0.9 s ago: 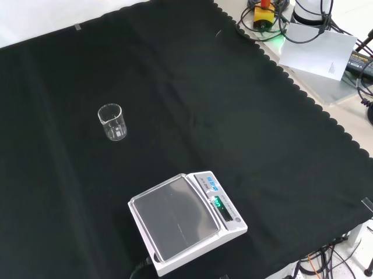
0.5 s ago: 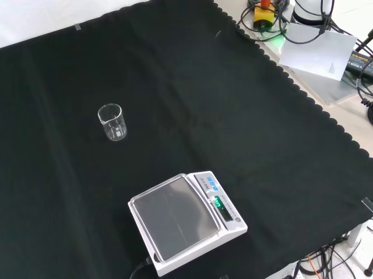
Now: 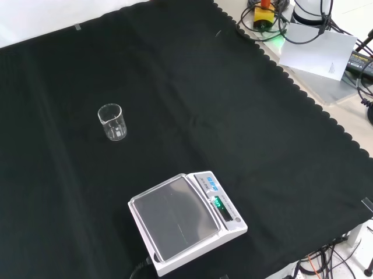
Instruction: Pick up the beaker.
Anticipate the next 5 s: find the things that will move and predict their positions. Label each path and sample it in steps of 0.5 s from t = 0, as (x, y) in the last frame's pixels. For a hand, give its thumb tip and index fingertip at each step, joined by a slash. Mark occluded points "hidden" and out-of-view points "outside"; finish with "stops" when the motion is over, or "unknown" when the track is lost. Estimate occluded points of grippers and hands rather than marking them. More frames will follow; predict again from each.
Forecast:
five-fingered robot hand: outside outside outside outside (145, 85)/(89, 73) (136, 98)/(80, 86) (133, 109)/(79, 100) (133, 117)/(81, 111) (132, 125)/(84, 121) (132, 133)/(87, 132) (132, 133)/(95, 128)

